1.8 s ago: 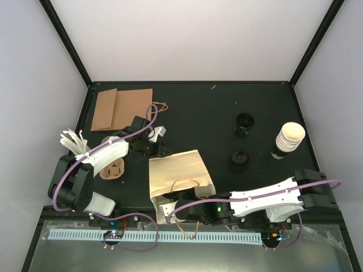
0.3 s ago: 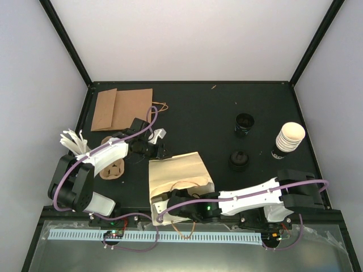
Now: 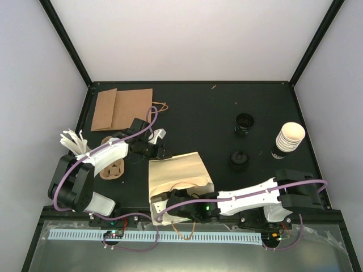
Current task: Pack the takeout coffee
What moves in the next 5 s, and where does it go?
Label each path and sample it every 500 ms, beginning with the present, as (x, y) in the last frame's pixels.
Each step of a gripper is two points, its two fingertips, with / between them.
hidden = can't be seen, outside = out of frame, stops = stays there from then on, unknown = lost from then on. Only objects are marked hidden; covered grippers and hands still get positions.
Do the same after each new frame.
cream paper bag with handles: (179, 186) (179, 186) (178, 185) (175, 184) (172, 182) (171, 176) (171, 169) (170, 162) (172, 155) (172, 152) (172, 151)
left gripper: (171, 155)/(169, 158) (171, 155)/(169, 158) (171, 155)/(169, 158) (171, 154)/(169, 158) (171, 153)/(169, 157) (165, 143)/(162, 149) (158, 131)/(154, 138) (151, 118)/(145, 128) (148, 125)/(142, 135) (148, 129)/(143, 137) (149, 134)/(144, 141)
right gripper: (159, 184)/(176, 180) (159, 183)/(176, 180) (158, 182)/(175, 179) (157, 180)/(175, 177) (157, 177)/(174, 176) (157, 173)/(174, 173) (158, 169)/(175, 171) (159, 165)/(175, 169) (159, 159)/(176, 163) (160, 155)/(177, 159) (161, 153)/(178, 157)

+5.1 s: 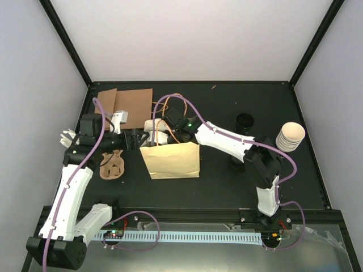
cream paper bag with handles: (172, 151) (171, 154) (171, 155) (172, 155) (173, 155) (176, 156) (178, 153) (178, 151) (178, 149) (179, 145) (180, 144)
coffee cup with black lid: hidden hidden hidden hidden hidden hidden (168, 158) (169, 153) (169, 149) (170, 145) (171, 143)
brown pulp cup carrier: hidden hidden hidden hidden hidden hidden (182, 160) (183, 156) (183, 152) (184, 148) (184, 147)
left gripper: (149, 134)/(145, 141) (149, 138)/(147, 144) (149, 139)/(147, 145) (150, 139)/(147, 145) (150, 139)/(147, 145) (153, 139)/(149, 145) (153, 139)/(149, 145) (155, 140)/(153, 145) (158, 141)/(156, 145) (160, 137)/(158, 141) (157, 128)/(156, 133)
right gripper: (161, 152)/(178, 156) (160, 156)/(177, 161) (159, 157)/(176, 162) (160, 156)/(177, 161) (161, 156)/(178, 160) (160, 157)/(183, 163) (159, 155)/(183, 164) (160, 152)/(181, 165) (160, 150)/(180, 165) (161, 145)/(179, 160) (164, 145)/(180, 164)

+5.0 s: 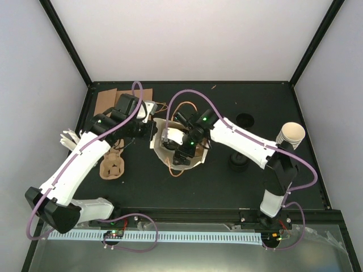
cream paper bag with handles: (180, 144) (181, 141) (183, 140) (185, 140) (184, 139) (184, 139) stops
coffee cup with black lid: (171, 143) (176, 142) (178, 141) (180, 140) (180, 140) (179, 140) (179, 140) (174, 141) stops
left gripper: (157, 128)/(156, 133) (158, 128)/(156, 132) (158, 124)/(157, 129) (159, 121)/(158, 125) (160, 120)/(159, 124) (161, 120)/(160, 124) (161, 120)/(160, 124) (160, 121)/(159, 125) (160, 121)/(158, 125) (157, 120)/(155, 126) (142, 140)/(137, 154)
right gripper: (164, 145)/(180, 164) (172, 145)/(185, 157) (182, 128)/(194, 144) (194, 114)/(204, 134) (206, 124)/(214, 143) (209, 134)/(214, 151) (208, 136)/(212, 151) (205, 129)/(208, 143) (206, 116)/(209, 129) (208, 111)/(212, 125) (229, 120)/(230, 138)

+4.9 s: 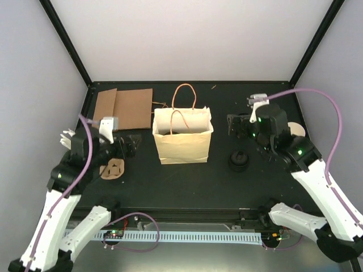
cream paper bag with handles: (183, 137) (183, 137) (183, 137) (183, 137) (183, 135) (183, 129) (185, 124) stops
coffee cup with black lid: (173, 143) (173, 143) (173, 143) (173, 143) (173, 142) (173, 137) (174, 133) stops
left gripper: (142, 137)/(137, 151) (145, 156)/(140, 170) (158, 162)/(154, 171) (160, 168)/(158, 173) (161, 167)/(160, 170) (163, 157)/(161, 161) (163, 150)/(161, 155) (160, 148)/(158, 155) (157, 145)/(155, 155) (152, 144)/(146, 158) (150, 143)/(143, 159)
right gripper: (228, 116)/(230, 134) (230, 144)/(231, 162) (218, 158)/(222, 169) (212, 162)/(214, 170) (204, 158)/(206, 163) (204, 148)/(206, 152) (207, 142)/(208, 148) (218, 133)/(218, 144) (230, 124)/(227, 140) (266, 117)/(260, 133) (276, 122)/(280, 139)

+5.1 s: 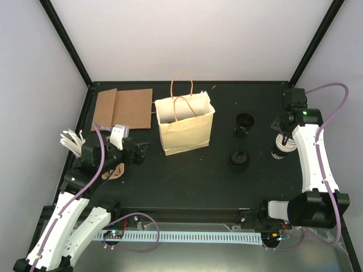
stack of paper cups: (285, 142) (285, 142) (285, 142) (278, 145) (272, 148) (272, 146) (272, 146) (271, 146) (267, 143) (264, 140) (262, 137)
open black cup: (244, 125) (244, 125) (244, 125) (244, 125) (244, 125) (244, 125) (244, 125) (244, 125) (243, 124) (240, 121) (237, 120)
right gripper: (275, 124)/(283, 142) (273, 124)/(282, 141) (273, 123)/(282, 138) (273, 121)/(283, 137) (273, 120)/(284, 135) (279, 128)/(291, 148) (287, 133)/(296, 158) (288, 136)/(297, 160) (278, 139)/(287, 154) (275, 139)/(281, 149) (275, 137)/(279, 146)

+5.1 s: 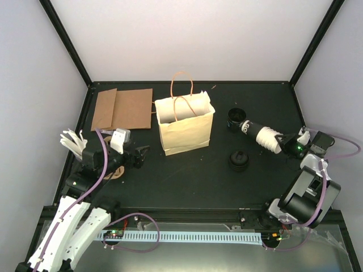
stack of paper cups: (262, 136) (273, 134) (281, 131) (281, 130) (278, 127) (274, 123) (271, 120) (267, 118) (266, 118) (268, 117) (268, 116)
right gripper: (275, 136)/(278, 145) (281, 130)/(286, 139) (284, 125)/(293, 135) (282, 123)/(289, 131) (278, 118)/(285, 123) (275, 114)/(281, 116) (272, 109)/(278, 112) (263, 108)/(268, 111) (257, 108)/(261, 111) (260, 104)/(264, 108) (263, 101)/(267, 105)

